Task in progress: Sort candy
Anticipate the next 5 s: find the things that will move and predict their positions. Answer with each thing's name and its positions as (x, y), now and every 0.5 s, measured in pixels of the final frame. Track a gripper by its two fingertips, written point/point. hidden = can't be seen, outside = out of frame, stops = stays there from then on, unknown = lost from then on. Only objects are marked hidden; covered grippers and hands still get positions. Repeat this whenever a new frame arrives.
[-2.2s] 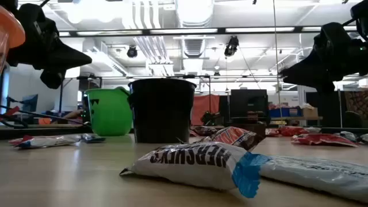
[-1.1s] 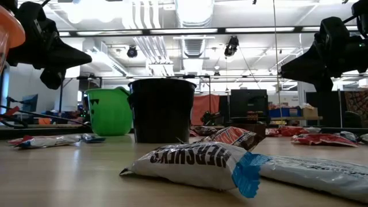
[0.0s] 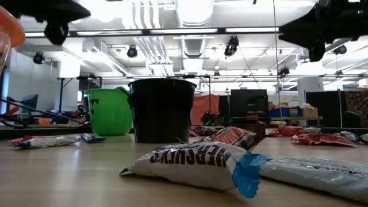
robot's left gripper: (92, 12)/(92, 12) (102, 4)/(102, 4) (104, 27)/(105, 22) (119, 21)/(119, 11) (161, 19)/(163, 6) (199, 14)/outside (188, 26)/(193, 10) (191, 34)/(197, 15) (211, 65)/(224, 38) (219, 99)/(236, 80) (208, 118)/(225, 105)
robot's right gripper: (274, 39)/(274, 45) (275, 27)/(275, 33) (274, 26)/(274, 31) (274, 26)/(274, 31) (274, 28)/(275, 33) (274, 28)/(275, 33) (274, 28)/(275, 33) (274, 28)/(275, 33) (274, 27)/(275, 33) (274, 19)/(275, 26) (272, 22)/(273, 28)

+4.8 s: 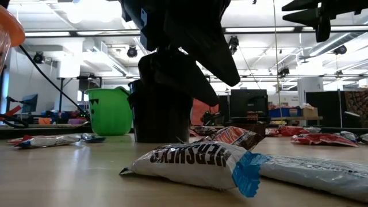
brown and orange candy packet: (232, 139) (232, 139) (232, 139) (232, 139) (237, 138) (240, 132) (225, 114) (205, 89) (186, 64) (176, 56) (168, 52)
robot's left gripper: (215, 103)/(232, 86) (218, 117)/(237, 103) (214, 144)/(234, 134) (214, 154)/(234, 148) (220, 155)/(228, 153) (238, 148)/(238, 148) (209, 108)/(209, 108) (200, 69)/(200, 68) (185, 61)/(185, 61) (176, 64)/(176, 64) (167, 56)/(168, 55)

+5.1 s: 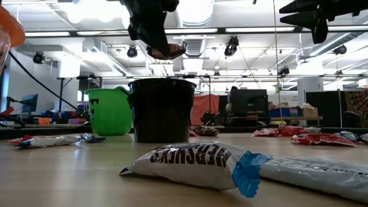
robot's left gripper: (166, 55)/(167, 54) (160, 58)/(162, 57) (162, 52)/(163, 50) (161, 48)/(163, 46) stops
robot's right gripper: (272, 23)/(272, 29) (272, 23)/(272, 29) (272, 23)/(272, 29) (270, 23)/(270, 29) (266, 38)/(267, 45) (268, 62)/(269, 69) (292, 82)/(295, 93) (321, 87)/(320, 100) (339, 113)/(335, 120) (334, 127)/(329, 132) (328, 139)/(323, 141)

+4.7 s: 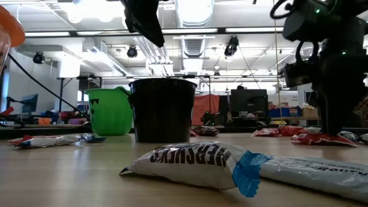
red candy packet: (323, 140) (320, 138) (318, 136) (317, 135) (302, 99) (263, 62) (243, 45) (225, 29) (214, 22) (202, 16) (202, 13)
robot's left gripper: (161, 46)/(162, 44) (161, 46)/(162, 44) (161, 46)/(161, 44) (160, 46)/(161, 44) (161, 45)/(161, 43) (169, 40)/(170, 37) (170, 38)/(172, 31) (184, 22)/(185, 12) (187, 13)/(187, 1) (188, 6)/outside (189, 11)/outside
robot's right gripper: (334, 137)/(329, 140) (332, 145)/(327, 146) (323, 142)/(323, 142) (327, 141)/(327, 141) (306, 99)/(306, 99) (269, 68)/(269, 68) (243, 47)/(243, 47) (228, 34)/(228, 34) (216, 24)/(216, 24) (204, 18)/(204, 18) (204, 14)/(204, 14)

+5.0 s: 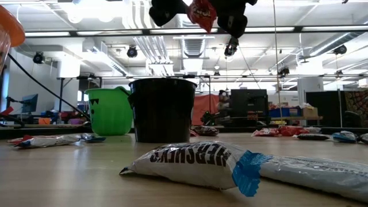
robot's left gripper: (189, 11)/outside (190, 11)/outside (198, 8)/outside (196, 7)/outside (196, 1)/(196, 1) outside outside (193, 5)/(193, 5) (172, 7)/(172, 7) outside outside
robot's right gripper: (204, 14)/(204, 14) (201, 13)/(201, 13) (201, 12)/(201, 12) (200, 10)/(200, 10) (201, 7)/(201, 7) (200, 3)/(200, 9) outside/(200, 14) outside outside/(214, 16) (215, 9)/(215, 23) (214, 9)/(215, 24)

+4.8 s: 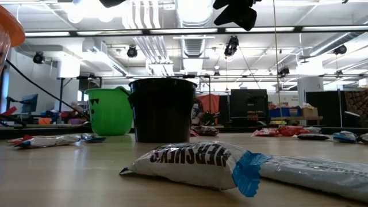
robot's right gripper: (214, 10)/(215, 24) (214, 10)/(215, 24) (215, 10)/(215, 24) (215, 10)/(215, 24) (214, 9)/(215, 24) (214, 9)/(216, 24) (218, 6)/(221, 22) (223, 23)/(227, 41) (223, 40)/(229, 58) (243, 66)/(251, 84) (268, 48)/(277, 77)

